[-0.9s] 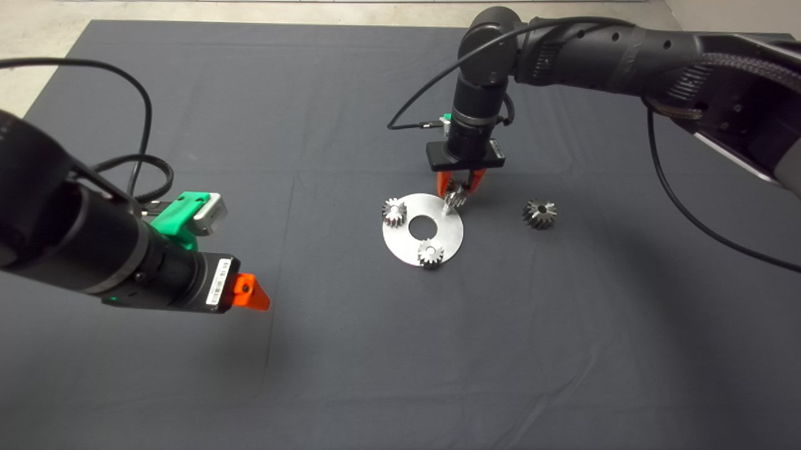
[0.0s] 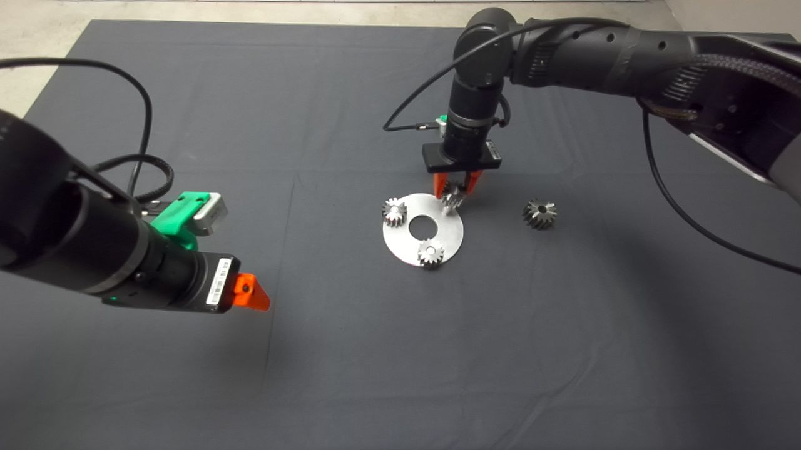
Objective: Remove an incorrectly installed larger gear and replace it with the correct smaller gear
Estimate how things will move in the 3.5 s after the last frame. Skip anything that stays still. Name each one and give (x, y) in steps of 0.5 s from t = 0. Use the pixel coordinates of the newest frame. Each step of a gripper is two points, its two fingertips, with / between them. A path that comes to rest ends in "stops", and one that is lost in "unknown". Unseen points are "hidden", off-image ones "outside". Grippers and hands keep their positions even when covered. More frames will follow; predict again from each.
robot's left gripper: (196, 302)/(269, 304) (196, 302)/(269, 304) (196, 302)/(269, 304) (196, 302)/(269, 304) (196, 302)/(269, 304) (195, 295)/(267, 297) (194, 291)/(266, 294) (191, 318)/(265, 325)
robot's right gripper: (442, 198)/(462, 197) (441, 206)/(460, 204) (440, 211)/(460, 210) (440, 211)/(460, 210) (436, 213)/(462, 211) (430, 218)/(460, 214) (426, 211)/(464, 200) (488, 254)/(531, 234)

